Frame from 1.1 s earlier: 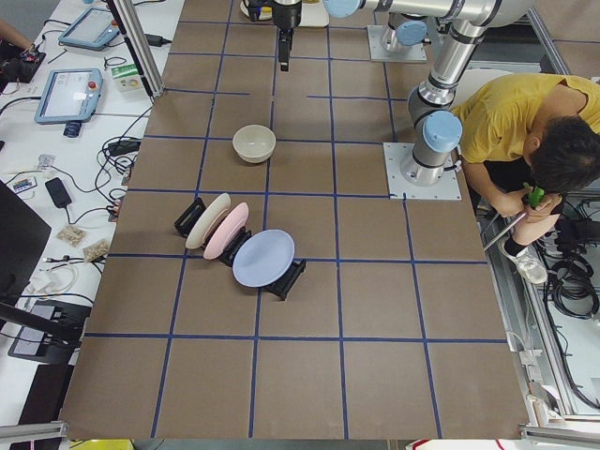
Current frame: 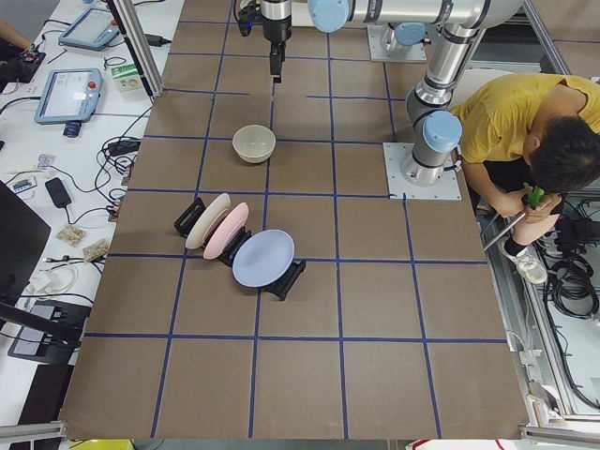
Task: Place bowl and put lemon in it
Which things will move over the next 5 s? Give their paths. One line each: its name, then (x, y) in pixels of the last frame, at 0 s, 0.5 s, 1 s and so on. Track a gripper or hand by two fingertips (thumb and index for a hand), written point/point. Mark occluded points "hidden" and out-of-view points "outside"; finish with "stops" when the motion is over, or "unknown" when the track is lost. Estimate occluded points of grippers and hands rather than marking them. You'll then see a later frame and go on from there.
cream bowl: (254, 143) (254, 143) (254, 143) (254, 143) (254, 140) (256, 119) (258, 98) (260, 79) (265, 78) (267, 81) (268, 83)
green-handled reacher tool: (515, 221) (515, 221) (515, 221) (515, 221) (515, 222) (520, 227) (524, 231) (528, 234) (528, 226) (524, 234) (520, 241)
right gripper: (277, 82)/(277, 78) (262, 126)/(262, 118) (249, 167)/(249, 156) (250, 167)/(250, 158) (252, 163)/(252, 156) (255, 139)/(255, 133) (259, 115)/(259, 110) (262, 94)/(262, 91) (267, 93)/(267, 89) (265, 95)/(265, 90) (262, 97)/(262, 91)
hand on the left: (529, 190)/(524, 207) (529, 190)/(524, 207) (529, 190)/(524, 207) (530, 190)/(525, 205) (531, 190)/(527, 203) (534, 191)/(531, 206) (537, 192)/(535, 209) (539, 193)/(539, 211) (539, 192)/(537, 210) (528, 177)/(526, 199) (517, 162)/(514, 187)
hand on the right: (539, 201)/(526, 212) (539, 201)/(526, 212) (539, 201)/(526, 212) (540, 201)/(526, 212) (540, 202)/(528, 213) (541, 203)/(532, 216) (542, 204)/(536, 219) (544, 200)/(543, 216) (554, 171)/(560, 182) (536, 186)/(539, 199) (517, 202)/(519, 216)

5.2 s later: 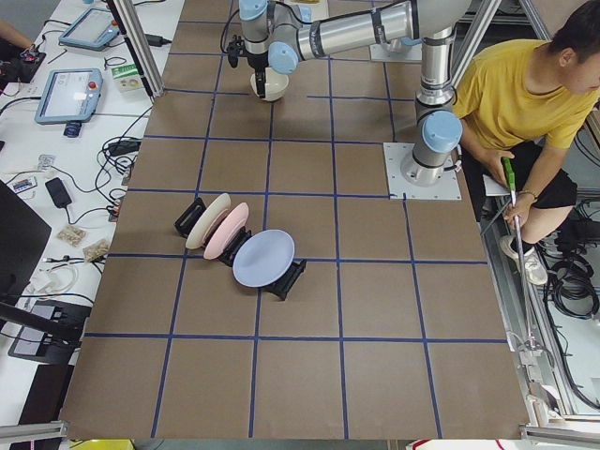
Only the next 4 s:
green-handled reacher tool: (518, 244) (548, 176) (566, 132) hidden hidden hidden hidden hidden hidden
right gripper: (262, 98)/(262, 91) (276, 80)/(276, 74) (286, 67)/(286, 61) (287, 63)/(287, 58) (287, 61)/(287, 55) (285, 60)/(285, 56) (284, 62)/(284, 57) stops
hand on the left: (513, 156)/(509, 183) (517, 144)/(515, 159) (534, 131)/(533, 139) (572, 116)/(575, 123) (593, 107)/(598, 114) outside outside (598, 147)/(598, 157) (597, 147)/(598, 157)
hand on the right: (510, 208)/(510, 223) (535, 161)/(530, 173) (557, 113)/(550, 123) (574, 65)/(571, 74) (583, 37)/(583, 47) outside outside outside outside

